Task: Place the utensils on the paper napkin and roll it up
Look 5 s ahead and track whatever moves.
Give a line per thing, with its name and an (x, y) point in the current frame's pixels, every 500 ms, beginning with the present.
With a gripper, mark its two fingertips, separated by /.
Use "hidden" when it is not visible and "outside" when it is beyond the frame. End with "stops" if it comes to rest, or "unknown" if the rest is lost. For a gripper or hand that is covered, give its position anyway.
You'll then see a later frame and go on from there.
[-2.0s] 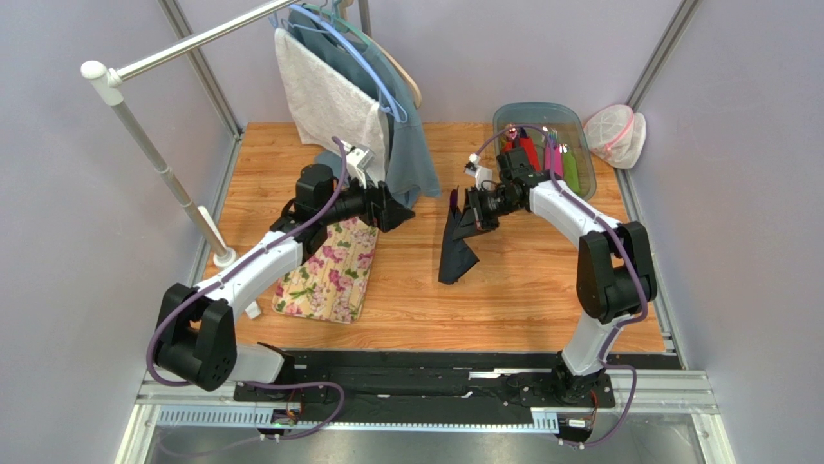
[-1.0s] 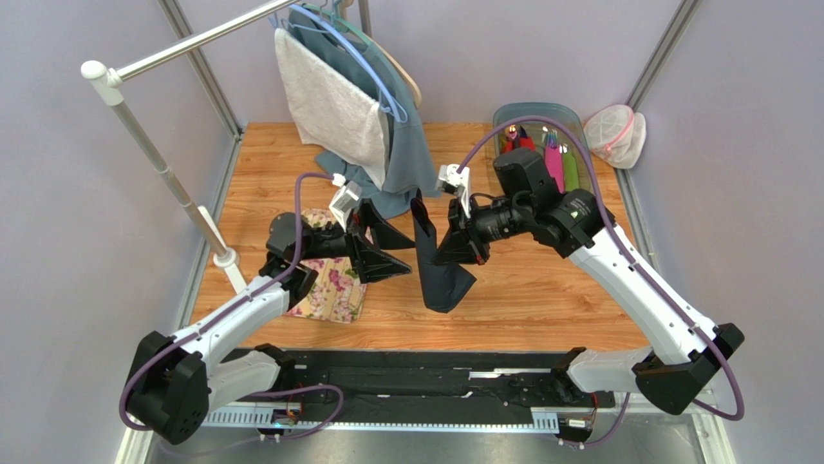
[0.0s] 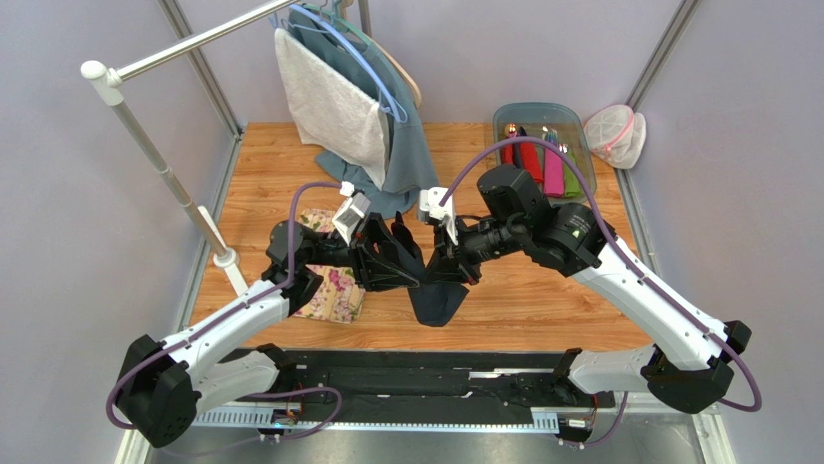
dark napkin roll with purple utensils: (429, 280) (429, 282) (429, 284) (424, 275) (416, 259) (413, 248) (418, 243) (427, 231) (419, 226) (416, 219) (418, 212)
robot's left gripper: (424, 265)/(419, 281) (424, 267)/(421, 275) (423, 271)/(423, 271) (412, 249)/(412, 249) (406, 239)/(406, 239) (412, 240)/(412, 240) (426, 238)/(426, 238) (423, 216)/(423, 216) (410, 212)/(410, 212) (409, 205)/(409, 205) (417, 198)/(417, 198)
robot's right gripper: (423, 279)/(423, 279) (425, 280)/(425, 279) (426, 280)/(426, 279) (437, 289)/(444, 254) (446, 273)/(448, 267) (439, 256)/(439, 256) (423, 264)/(423, 264) (460, 225)/(472, 213) (457, 224)/(487, 202) (419, 230)/(440, 212) (408, 236)/(424, 219)

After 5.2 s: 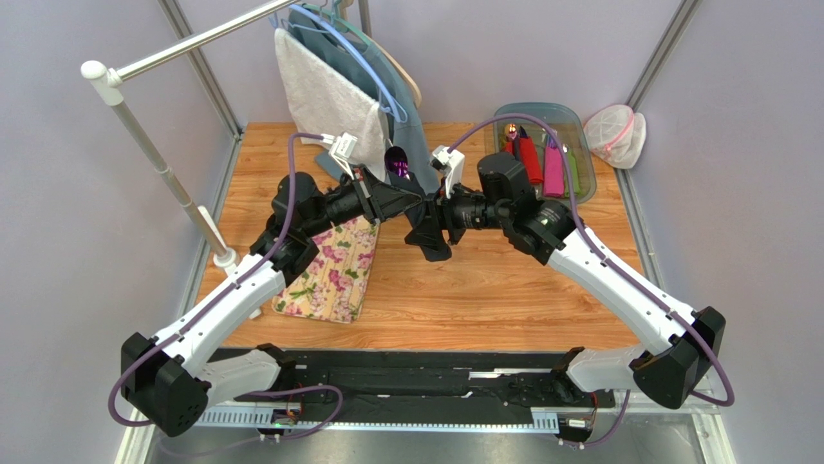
dark napkin roll with purple utensils: (420, 209) (424, 205) (428, 200) (429, 197) (429, 195) (429, 195) (430, 194) (432, 188) (449, 179) (505, 161) (557, 156)
robot's left gripper: (420, 196)/(420, 196) (424, 194)/(424, 194) (421, 198)/(426, 204) (430, 202)/(430, 206) (432, 203)/(432, 203) (431, 200)/(431, 200) (433, 198)/(433, 198) (434, 193)/(434, 193) (434, 187)/(436, 194) (431, 198)/(438, 214) (426, 209)/(434, 229)
robot's right gripper: (406, 239)/(417, 226) (410, 235)/(411, 233) (414, 230)/(415, 229) (411, 229)/(412, 227) (410, 228)/(411, 226) (416, 226)/(419, 218) (429, 228)/(435, 217) (431, 220)/(431, 220) (442, 213)/(443, 212) (506, 190)/(507, 189) (556, 179)/(557, 179)

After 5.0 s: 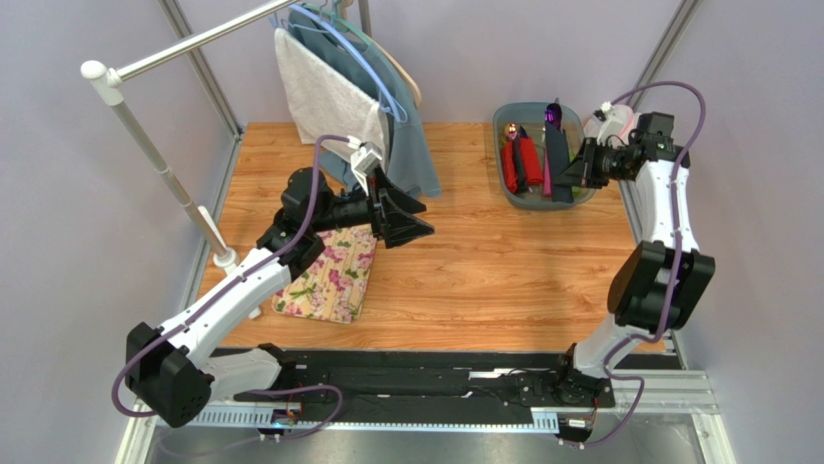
robot's left gripper: (426, 208)/(434, 228) (419, 215)/(430, 232) (416, 217)/(428, 231) (412, 215)/(424, 228) (412, 214)/(424, 226) (412, 213)/(424, 224) (411, 212)/(423, 223) (412, 211)/(424, 220) (411, 210)/(423, 219) (404, 205)/(419, 214) (381, 195)/(403, 206)
robot's right gripper: (555, 181)/(556, 181) (556, 169)/(557, 169) (552, 174)/(553, 175) (546, 177)/(547, 177) (544, 176)/(545, 177) (542, 177)/(543, 177) (544, 179)/(545, 180) (542, 178)/(550, 183) (544, 176)/(556, 182) (546, 164)/(568, 174) (548, 140)/(579, 146)

